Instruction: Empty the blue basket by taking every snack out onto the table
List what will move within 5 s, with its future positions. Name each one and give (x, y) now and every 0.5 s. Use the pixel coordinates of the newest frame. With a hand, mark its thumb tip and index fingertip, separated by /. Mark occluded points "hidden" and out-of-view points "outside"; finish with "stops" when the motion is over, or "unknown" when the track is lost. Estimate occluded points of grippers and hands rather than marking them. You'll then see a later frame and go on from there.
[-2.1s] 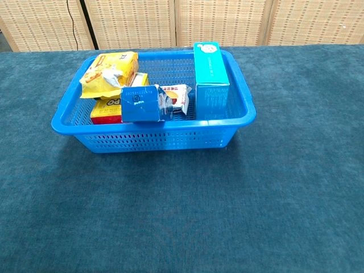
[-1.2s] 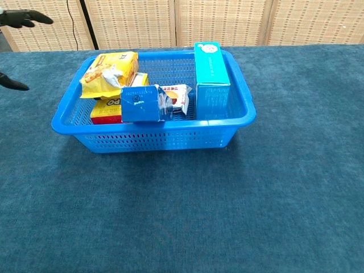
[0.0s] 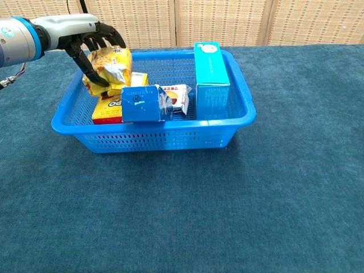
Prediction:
small yellow snack bag: (108, 71) (47, 19) (42, 92) (43, 93) hidden hidden (43, 93) stops
dark blue cookie box: (146, 105) (146, 105) (146, 105) (146, 105) (146, 105) (140, 77) (131, 32) (56, 5) (20, 17) hidden hidden
left robot hand: (108, 85)/(125, 47) (49, 31)/(66, 0) (18, 76)/(31, 20) (57, 121)/(92, 45) (106, 147)/(147, 58) (118, 105)/(146, 33) (109, 40)/(122, 0) outside outside outside outside

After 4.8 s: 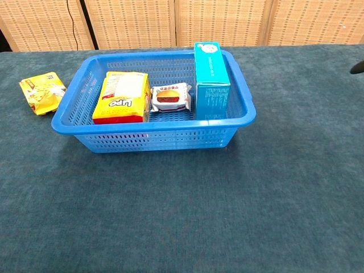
turquoise cookie box: (211, 82) (211, 82) (211, 82) (203, 82) (196, 82) (183, 56) (250, 0) (320, 34) (316, 69) stops
white pastry packet: (171, 97) (171, 97) (171, 97) (171, 97) (169, 98) (155, 85) (172, 102) stops
left robot hand: outside outside outside outside outside outside outside outside outside (0, 60)/(36, 0) (73, 89)/(117, 26)
right robot hand: (351, 72)/(321, 0) (273, 88)/(205, 34) (242, 92)/(180, 54) (221, 92)/(166, 62) (211, 95)/(173, 72) (200, 61)/(171, 34) outside (329, 41)/(318, 14) (325, 56)/(313, 0) outside outside

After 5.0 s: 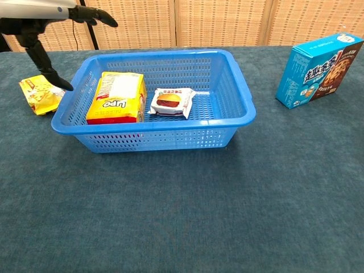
yellow and red Lipo bag: (118, 99) (118, 99) (118, 99) (118, 99) (128, 99) (131, 99) (131, 99) (131, 99) (140, 97) (111, 6) (38, 20)
white pastry packet: (172, 102) (172, 102) (172, 102) (172, 102) (176, 100) (177, 99) (177, 99) (177, 99) (180, 98) (185, 101) (185, 101)
left robot hand: (73, 89)/(117, 26) (111, 95)/(149, 37) (103, 95)/(145, 42) (87, 101)/(135, 54) (123, 106)/(166, 60) (131, 103)/(176, 58) (108, 110)/(158, 68) (108, 123)/(165, 91) (126, 121)/(168, 91) (109, 28)/(151, 0) (32, 34)/(68, 2)

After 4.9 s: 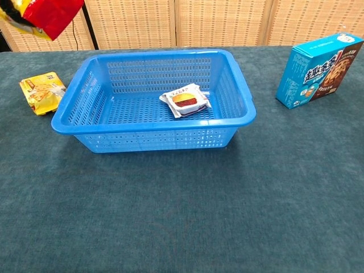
yellow and red Lipo bag: (38, 7) (40, 72) stops
white pastry packet: (185, 101) (185, 101) (185, 101) (185, 101) (185, 101) (185, 101) (185, 101) (189, 107) (187, 88) (240, 31) (321, 35)
left robot hand: (37, 27)/(77, 0) (11, 63)/(34, 9) outside outside outside outside outside outside outside outside outside
right robot hand: outside outside outside (264, 48)/(222, 0) (203, 74)/(159, 27) (189, 99)/(151, 62) (195, 115)/(161, 85) (195, 120)/(171, 97) (186, 102)/(168, 75) (234, 42)/(219, 25) (318, 49)/(300, 25)

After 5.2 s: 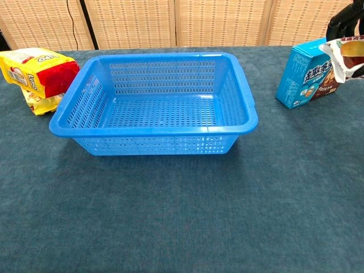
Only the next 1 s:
white pastry packet: (351, 58) (334, 94) (316, 130)

